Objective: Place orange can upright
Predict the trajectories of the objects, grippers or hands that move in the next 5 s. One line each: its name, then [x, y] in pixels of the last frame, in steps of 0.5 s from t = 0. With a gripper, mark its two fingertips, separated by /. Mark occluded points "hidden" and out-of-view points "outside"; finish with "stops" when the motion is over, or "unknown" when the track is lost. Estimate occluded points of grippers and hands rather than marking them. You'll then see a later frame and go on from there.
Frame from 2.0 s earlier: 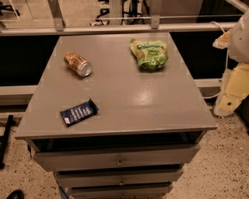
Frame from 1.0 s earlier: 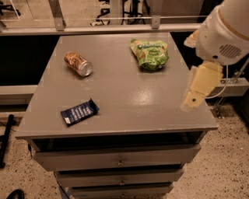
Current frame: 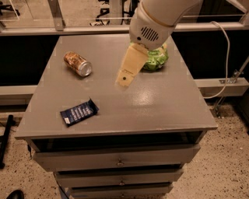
orange can: [78, 64] [78, 64] [78, 64] [78, 64] [78, 64] [78, 64] [78, 64] [78, 64] [78, 63] [78, 59] [78, 52]
robot gripper: [119, 87]/[131, 36] [91, 77]/[109, 36] [69, 64]/[92, 35] [54, 57]/[82, 35] [48, 63]/[83, 42] [53, 68]/[84, 46] [58, 72]/[87, 49] [61, 73]/[85, 51] [65, 70]/[82, 53] [67, 64]/[80, 52] [66, 57]/[79, 45]

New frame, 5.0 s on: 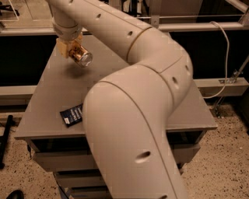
orange can: [78, 52] [79, 45] [81, 45] [81, 46] [79, 37] [77, 36] [74, 37] [74, 45] [77, 56] [84, 63] [88, 67]
robot gripper: [66, 57]/[79, 45] [64, 46]/[79, 34] [65, 43]/[78, 31] [63, 42]/[77, 28] [63, 32]/[77, 21] [60, 31]/[74, 19] [57, 33]/[71, 18] [57, 44]/[71, 27] [61, 54]/[74, 37] [68, 62]/[81, 45] [73, 66]/[87, 50]

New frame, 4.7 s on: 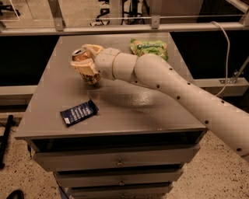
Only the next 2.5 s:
orange can: [86, 66] [89, 68] [93, 70] [95, 72] [94, 73] [93, 73]
robot gripper: [70, 64]/[83, 47] [75, 68]/[88, 51] [79, 71]/[93, 54] [85, 75]/[102, 54] [96, 81]/[117, 47] [104, 85]/[128, 43]

